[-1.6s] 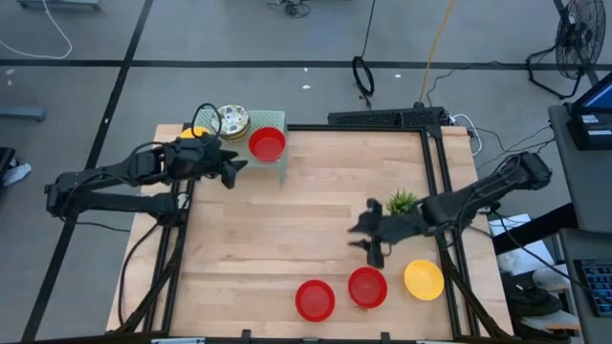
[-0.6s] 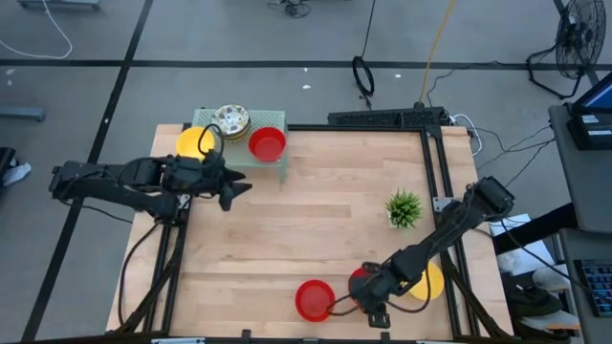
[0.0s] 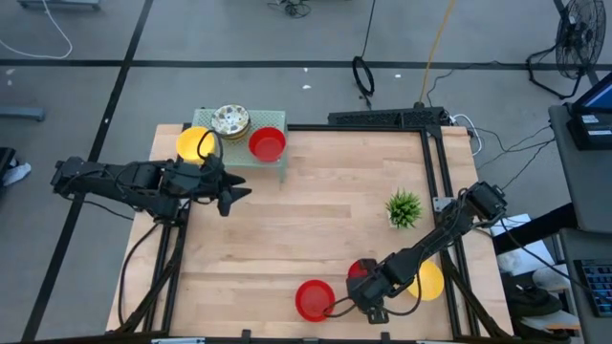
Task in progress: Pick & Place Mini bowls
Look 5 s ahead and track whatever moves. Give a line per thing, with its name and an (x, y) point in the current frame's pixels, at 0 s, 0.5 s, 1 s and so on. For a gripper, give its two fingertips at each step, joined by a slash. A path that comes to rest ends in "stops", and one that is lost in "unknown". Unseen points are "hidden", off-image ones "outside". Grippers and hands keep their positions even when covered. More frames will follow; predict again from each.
red mini bowl: (366, 278) (336, 251) (306, 225) (303, 225) (301, 225) (298, 226) (298, 226) (298, 226) (297, 206) (296, 186) (283, 161)
robot's left gripper: (247, 181)/(252, 190) (247, 180)/(252, 190) (246, 175)/(252, 185) (247, 175)/(253, 185) (261, 196)/(264, 209) (290, 228)/(286, 243) (295, 233)/(291, 246) (294, 238)/(291, 250) (294, 245)/(294, 245) (307, 224)/(307, 225) (281, 154)/(281, 155)
robot's right gripper: (363, 303)/(362, 297) (337, 260)/(337, 260) (304, 242)/(304, 241) (297, 245)/(296, 241) (311, 247)/(308, 236) (342, 264)/(338, 252) (366, 265)/(361, 254) (369, 257)/(365, 246) (375, 254)/(370, 243) stops

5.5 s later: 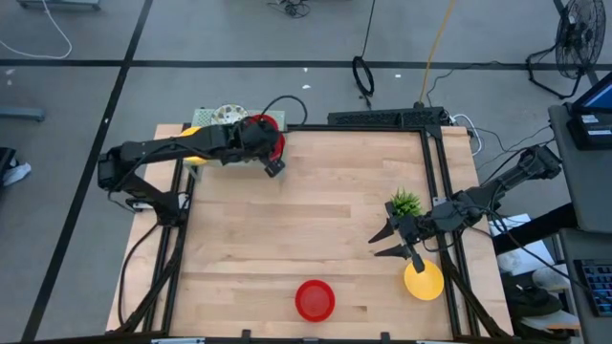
red mini bowl: (315, 300) (315, 300) (315, 300) (315, 300) (315, 300) (315, 300) (315, 300) (315, 300) (317, 288) (314, 258) (293, 183)
robot's left gripper: (272, 145)/(273, 146) (273, 147)/(274, 149) (273, 148)/(276, 153) (298, 214)/(296, 226) (297, 268)/(290, 278) (302, 284)/(292, 290) (302, 305)/(292, 310) (303, 306)/(293, 311) (302, 296)/(298, 299) (310, 284)/(310, 284) (307, 220)/(307, 220)

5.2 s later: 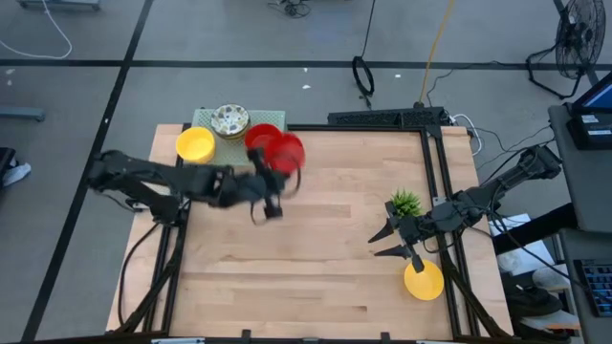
red mini bowl: (284, 154) (261, 125) (262, 133) (262, 136) stops
yellow mini bowl: (424, 280) (424, 280) (424, 280) (424, 280) (424, 280) (424, 280) (424, 280) (424, 280) (417, 278) (373, 264) (332, 243)
robot's left gripper: (292, 177)/(292, 177) (272, 141)/(272, 141) (272, 145)/(272, 145) (271, 143)/(274, 147) (286, 163)/(291, 173) (289, 190)/(293, 201) (289, 197)/(292, 208) (289, 197)/(291, 209) (288, 197)/(291, 209) (289, 197)/(291, 209) (292, 201)/(294, 214)
robot's right gripper: (375, 254)/(370, 243) (375, 254)/(370, 243) (375, 254)/(370, 243) (375, 254)/(370, 243) (367, 252)/(363, 241) (373, 280)/(373, 271) (400, 291)/(405, 285) (402, 285)/(409, 279) (402, 285)/(406, 280) (372, 287)/(372, 285) (334, 253)/(334, 253)

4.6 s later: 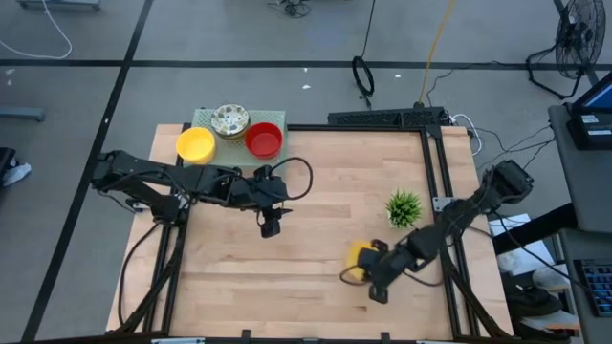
yellow mini bowl: (364, 261) (324, 238) (315, 240) (316, 241) (313, 240) (311, 239) (306, 229) (274, 162) (212, 120) (193, 130) (195, 141)
robot's left gripper: (290, 197)/(292, 210) (292, 201)/(293, 214) (292, 202)/(293, 214) (296, 223)/(294, 235) (305, 246)/(299, 256) (307, 252)/(303, 259) (307, 254)/(307, 254) (285, 185)/(285, 185) (231, 137)/(231, 137) (204, 142)/(205, 142) (204, 142)/(205, 143)
robot's right gripper: (362, 281)/(362, 280) (326, 253)/(326, 253) (322, 256)/(321, 251) (337, 262)/(333, 249) (360, 273)/(354, 260) (361, 274)/(355, 261) (361, 273)/(356, 261) (366, 278)/(360, 266) stops

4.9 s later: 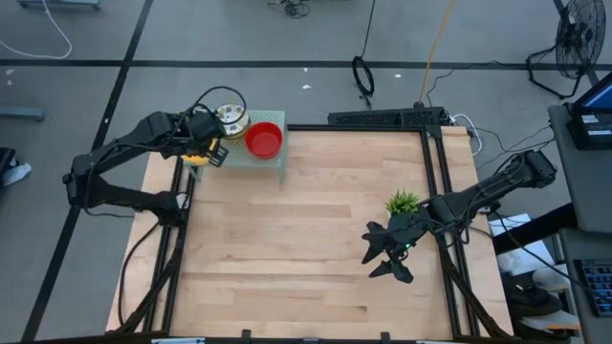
robot's left gripper: (204, 142)/(204, 142) (204, 144)/(205, 145) (211, 150)/(213, 151) (208, 147)/(215, 152) (206, 129)/(217, 136) (200, 132)/(210, 138) (170, 138)/(179, 144) (167, 143)/(175, 148) (177, 145)/(186, 151) stops
robot's right gripper: (369, 276)/(363, 264) (371, 276)/(365, 264) (368, 277)/(363, 265) (368, 276)/(362, 265) (369, 253)/(363, 241) (384, 238)/(376, 224) (370, 235)/(366, 222) (376, 234)/(371, 220) (385, 230)/(380, 216) (390, 228)/(385, 214) (391, 228)/(385, 215)

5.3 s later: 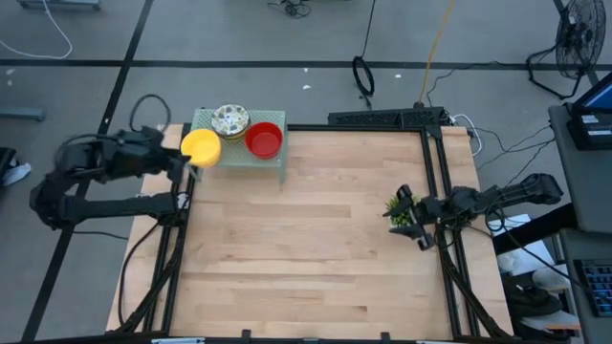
robot's left gripper: (184, 151)/(192, 156) (239, 167)/(243, 176) (252, 182)/(255, 192) (252, 194)/(254, 204) (249, 193)/(252, 203) (249, 193)/(252, 203) (248, 192)/(251, 201) (242, 180)/(245, 189) (235, 169)/(238, 177) stops
robot's right gripper: (388, 230)/(383, 217) (390, 235)/(384, 222) (390, 235)/(384, 222) (389, 235)/(384, 222) (388, 233)/(383, 220) (388, 233)/(383, 220) (389, 233)/(384, 220) (395, 222)/(390, 208) (390, 201)/(389, 188) (389, 189)/(390, 176) (389, 186)/(390, 173)

